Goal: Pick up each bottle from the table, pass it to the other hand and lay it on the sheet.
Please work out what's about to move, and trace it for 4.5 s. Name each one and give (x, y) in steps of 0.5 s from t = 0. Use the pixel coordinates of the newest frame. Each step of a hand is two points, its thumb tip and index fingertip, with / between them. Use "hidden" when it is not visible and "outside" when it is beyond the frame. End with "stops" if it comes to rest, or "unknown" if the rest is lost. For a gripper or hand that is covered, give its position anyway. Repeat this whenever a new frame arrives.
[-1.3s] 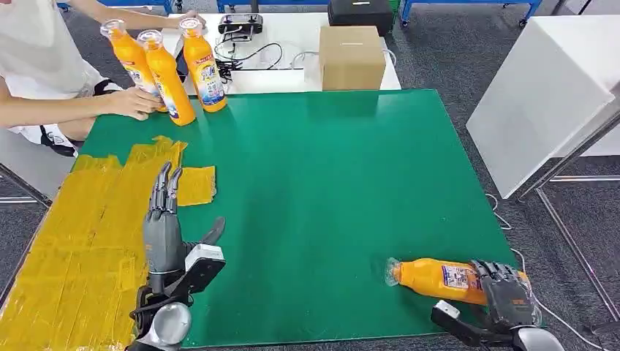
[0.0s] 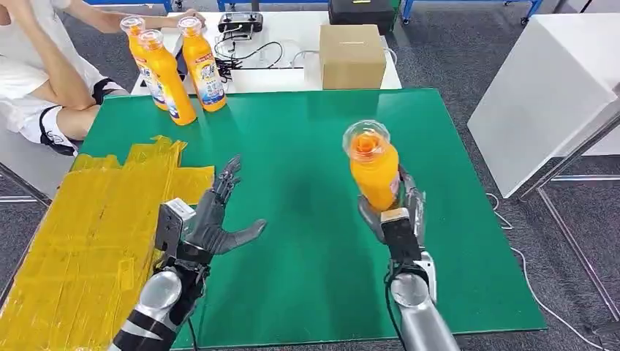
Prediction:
orange bottle with clear cap: (376, 173) (285, 187) (252, 201) (248, 202) (207, 195) (185, 197) (177, 203) (170, 209) stops
left robot hand: (264, 223)/(238, 157) (273, 216)/(247, 151) (275, 214)/(255, 146) (271, 210)/(263, 175) (231, 211)/(224, 168) (214, 215)/(205, 170) (212, 222)/(199, 178) (210, 228)/(193, 187) (208, 226)/(188, 184) (207, 222)/(186, 177)
right robot hand: (361, 199)/(398, 167) (284, 219)/(304, 177) (246, 234)/(269, 196) (246, 238)/(266, 199) (263, 249)/(291, 192) (282, 249)/(317, 186) (303, 243)/(343, 181) (324, 237)/(368, 176) stops

